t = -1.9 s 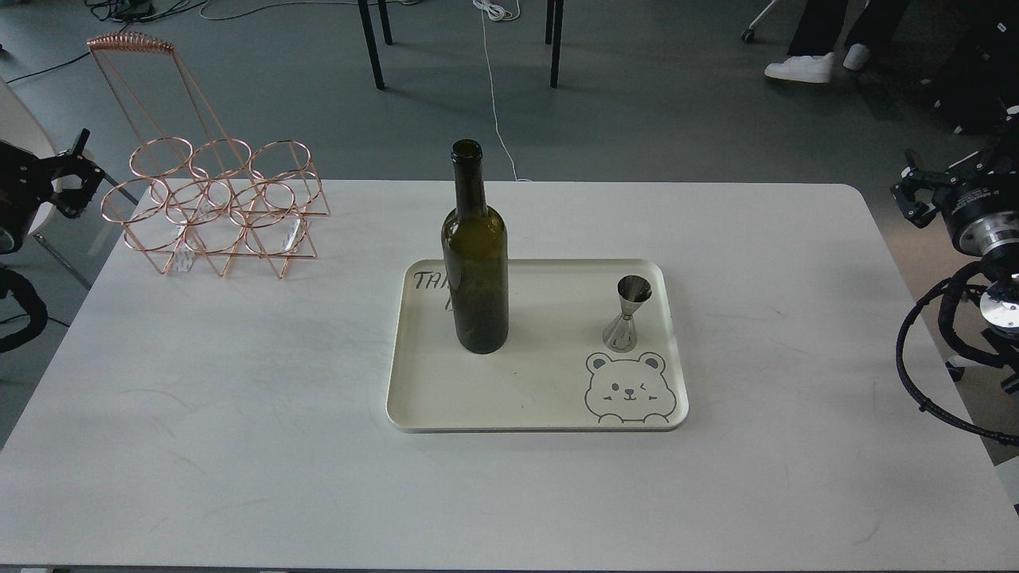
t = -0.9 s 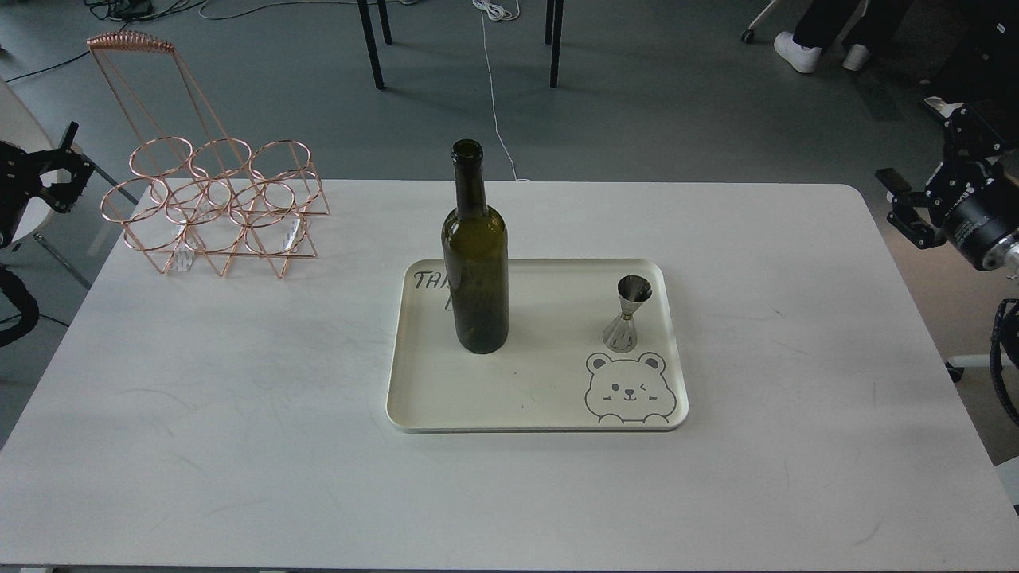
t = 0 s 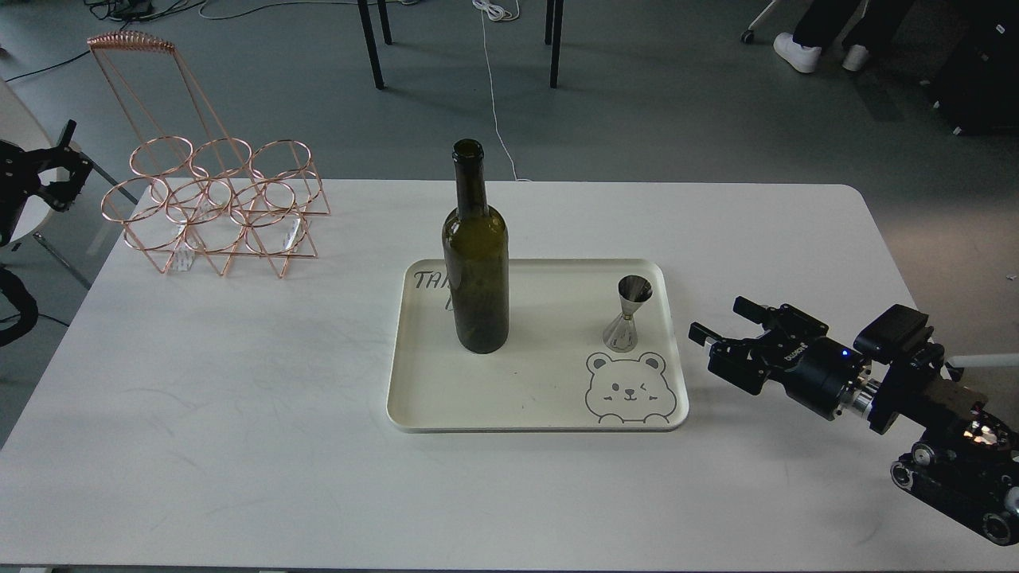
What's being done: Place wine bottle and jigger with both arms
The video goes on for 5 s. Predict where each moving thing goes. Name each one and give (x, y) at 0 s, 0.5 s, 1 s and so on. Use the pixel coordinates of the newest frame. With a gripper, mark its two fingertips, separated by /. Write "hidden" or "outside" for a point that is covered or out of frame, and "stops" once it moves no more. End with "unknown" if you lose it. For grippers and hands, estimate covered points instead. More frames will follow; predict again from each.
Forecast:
steel jigger: (627, 314) (627, 314) (627, 311) (721, 259) (831, 282) (838, 303) (832, 312) stops
robot's left gripper: outside/(64, 120) outside/(45, 118) outside/(33, 115) outside/(29, 110) outside/(29, 108) outside/(30, 106) outside/(22, 103) outside outside/(95, 45) (320, 144)/(268, 134) (440, 216)/(389, 174)
robot's right gripper: (703, 330)/(743, 309) (612, 327)/(639, 302) (616, 311)/(619, 308) (673, 259)/(676, 257) (828, 273)/(832, 272) (822, 297)/(841, 296) (809, 315)/(855, 313) (920, 232)/(972, 240) (923, 18)/(929, 69) (951, 25)/(918, 91) (995, 5)/(950, 75)

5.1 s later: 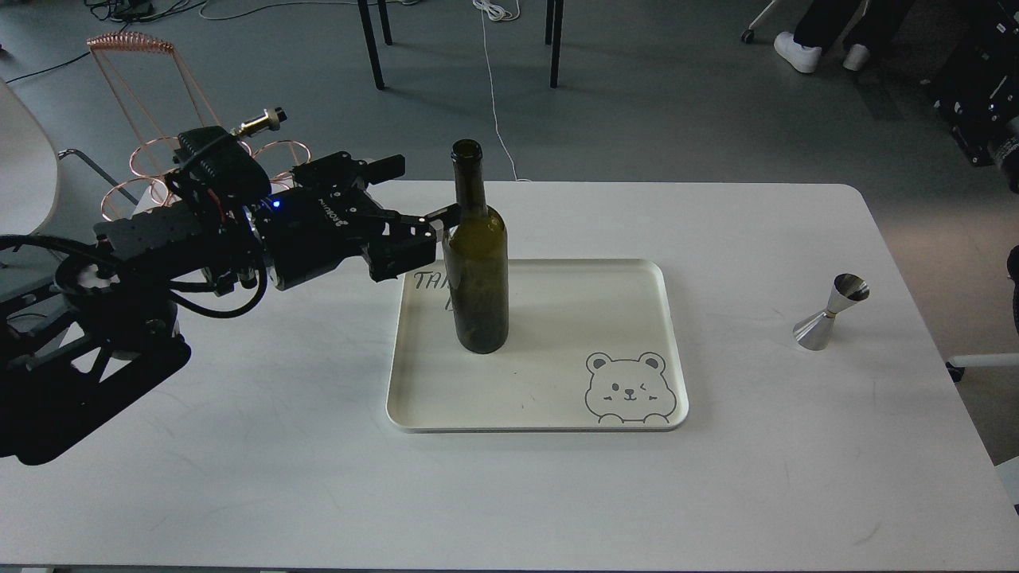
dark green wine bottle: (476, 261) (476, 261) (469, 250) (422, 191) (316, 138) (237, 104) (239, 114) (250, 173) stops
robot's left gripper: (456, 211)/(404, 168) (497, 194)/(450, 157) (492, 172)/(482, 165) (419, 70)/(411, 65) outside outside (231, 1)/outside (242, 40)/(213, 29) (243, 27)/(176, 12) outside outside/(19, 95)
robot's right gripper: (1005, 3)/(958, 73) outside/(963, 70) outside/(978, 68) outside/(986, 70) outside/(968, 69) outside/(966, 69) (1014, 0)/(965, 70) (1013, 4)/(964, 74) (1014, 5)/(965, 75) outside/(1002, 112) outside/(987, 139)

